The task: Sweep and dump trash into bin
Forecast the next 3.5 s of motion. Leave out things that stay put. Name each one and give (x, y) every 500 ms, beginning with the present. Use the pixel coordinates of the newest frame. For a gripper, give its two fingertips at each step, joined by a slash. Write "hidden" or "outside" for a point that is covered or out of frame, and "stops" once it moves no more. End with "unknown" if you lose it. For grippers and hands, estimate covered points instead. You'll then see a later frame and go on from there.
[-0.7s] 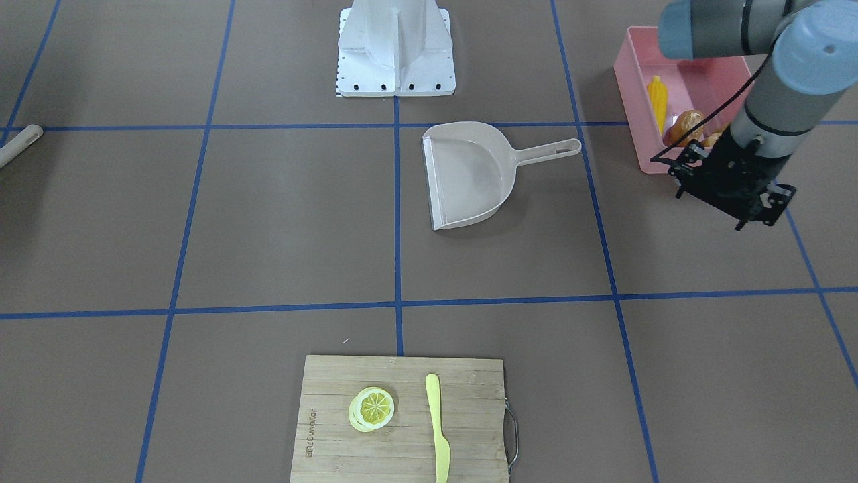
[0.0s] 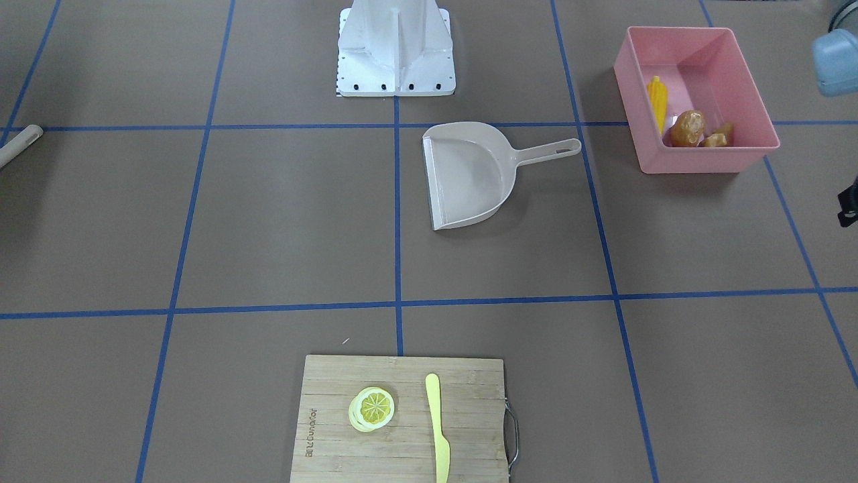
robot's left gripper: outside/(854, 222) outside outside stops

